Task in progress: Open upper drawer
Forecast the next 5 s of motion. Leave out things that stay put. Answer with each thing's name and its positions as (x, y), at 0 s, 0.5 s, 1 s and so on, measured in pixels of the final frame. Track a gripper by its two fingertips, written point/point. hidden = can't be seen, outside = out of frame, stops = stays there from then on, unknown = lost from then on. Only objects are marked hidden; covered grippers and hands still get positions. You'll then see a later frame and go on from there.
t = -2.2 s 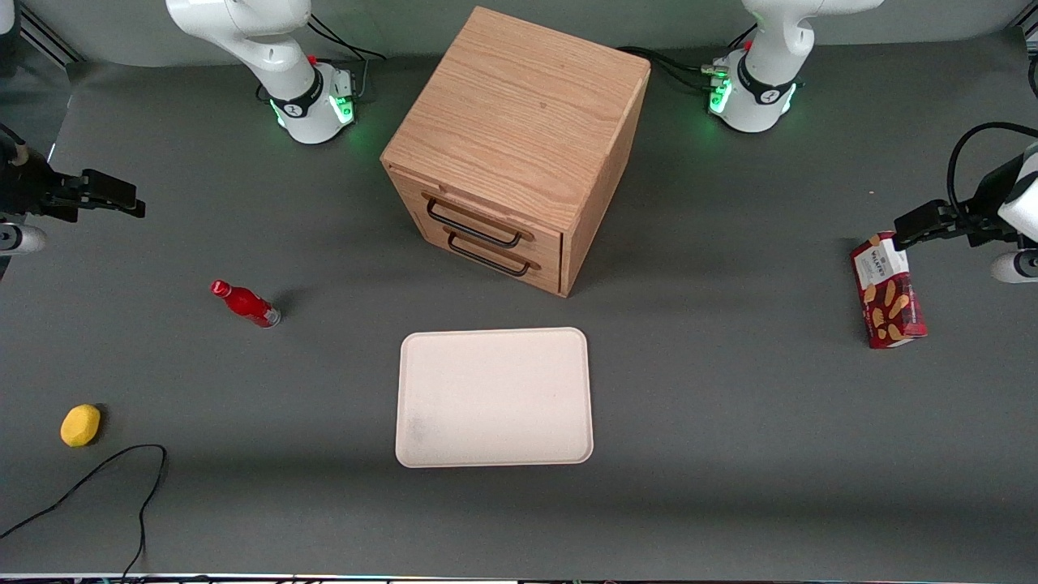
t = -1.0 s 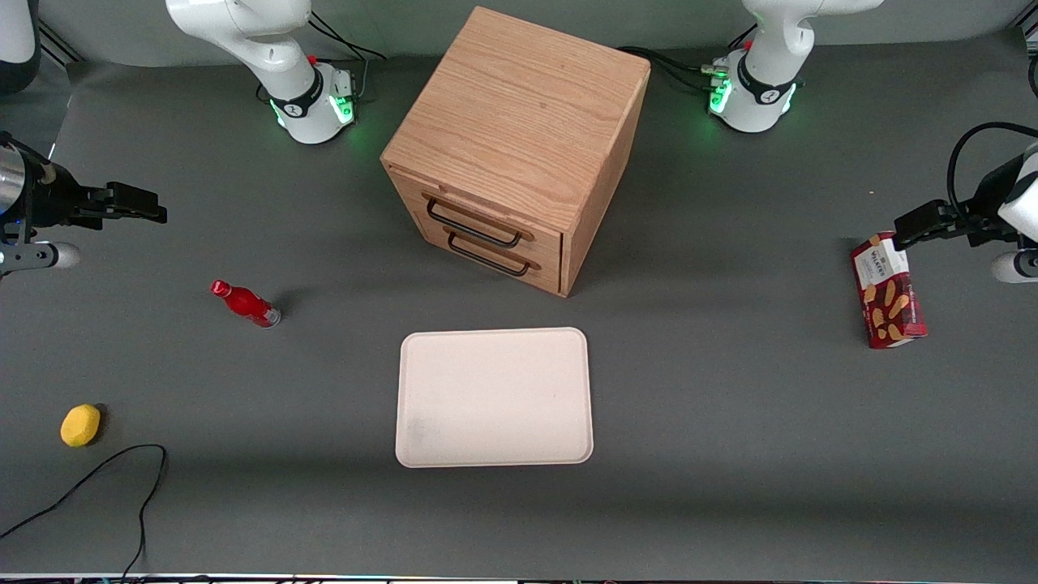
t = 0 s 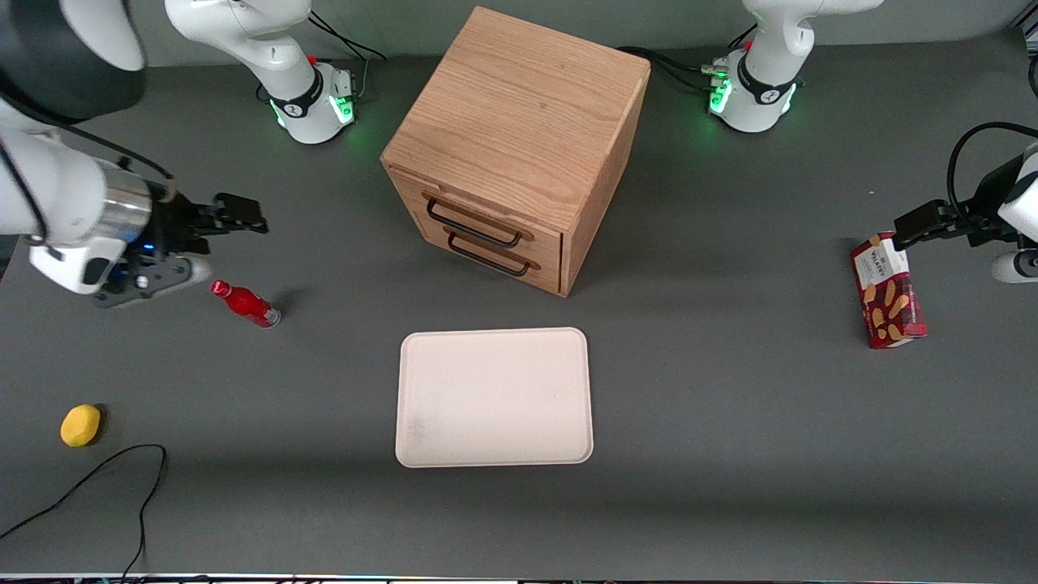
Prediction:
wooden upper drawer with black handle: (503, 165) (503, 165) (503, 165) (503, 165) (503, 165) (503, 165) (502, 167) (501, 168) (498, 175) (494, 183) (489, 191)
gripper: (210, 246)/(264, 227) (314, 269)/(365, 242) (395, 268)/(438, 232) (429, 266)/(462, 222) (444, 262)/(471, 217) (446, 264)/(472, 219) (444, 267)/(469, 222) (442, 271)/(467, 228) (434, 278)/(460, 235) (428, 287)/(455, 245) (425, 298)/(452, 256)

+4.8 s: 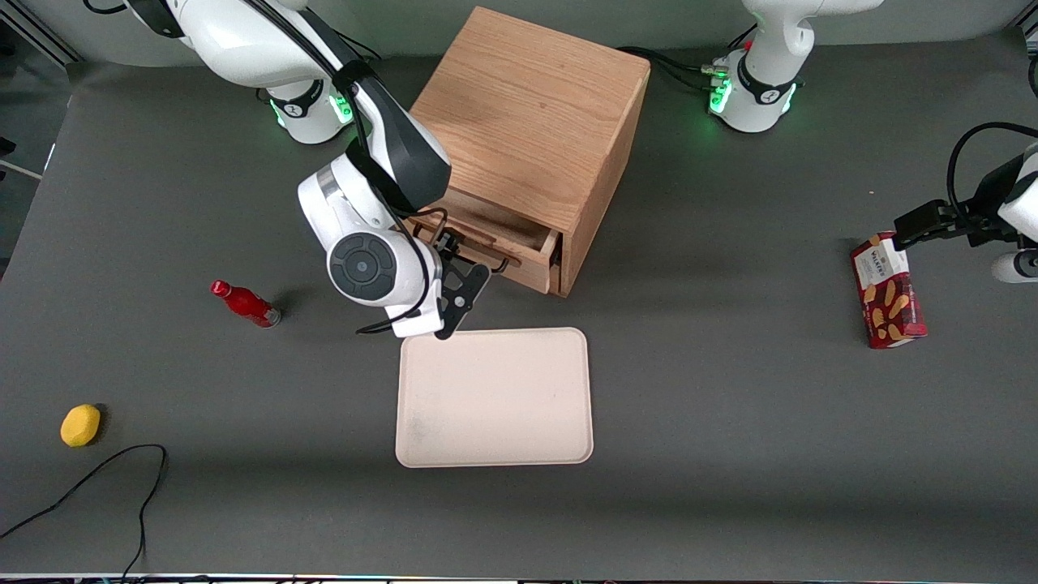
wooden upper drawer with black handle: (491, 187) (486, 197) (480, 210) (476, 218) (470, 230) (465, 240) (460, 250) (454, 259) (449, 268) (446, 276) (442, 282)
gripper: (426, 293)/(454, 251) (420, 303)/(448, 261) (408, 316)/(438, 275) (401, 327)/(433, 286) (393, 341)/(426, 301) (388, 351)/(421, 312) (380, 361)/(415, 323) (375, 371)/(410, 333) (367, 382)/(404, 346) (359, 390)/(396, 355) (352, 394)/(389, 360)

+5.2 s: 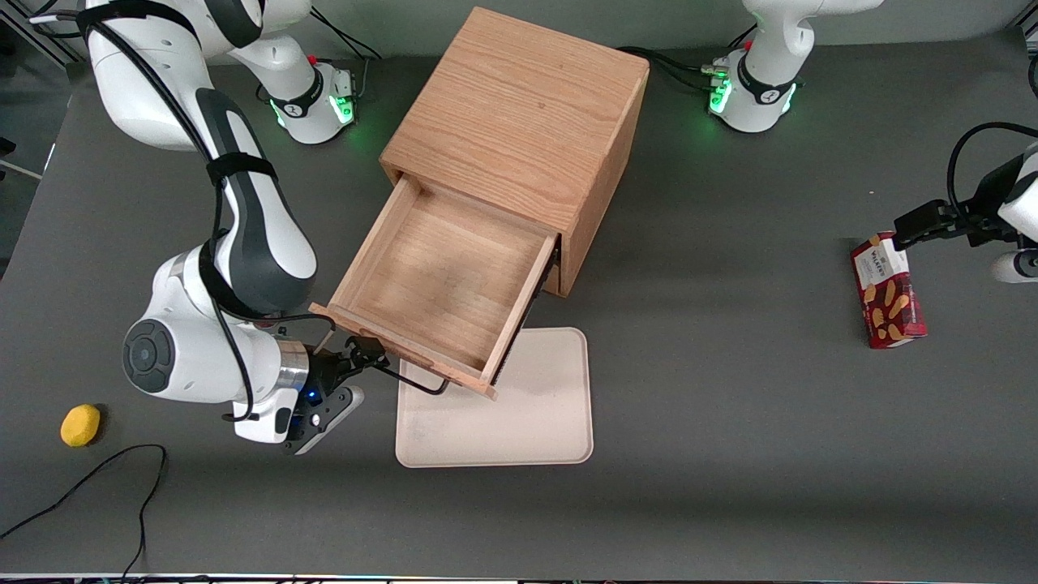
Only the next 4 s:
gripper: (347, 397)/(385, 363) (345, 400)/(383, 366) (323, 411)/(363, 377) (264, 390)/(309, 354) (181, 335)/(231, 305) (138, 253)/(192, 246) (100, 242)/(157, 237) (96, 226)/(153, 223) (101, 222)/(161, 217)

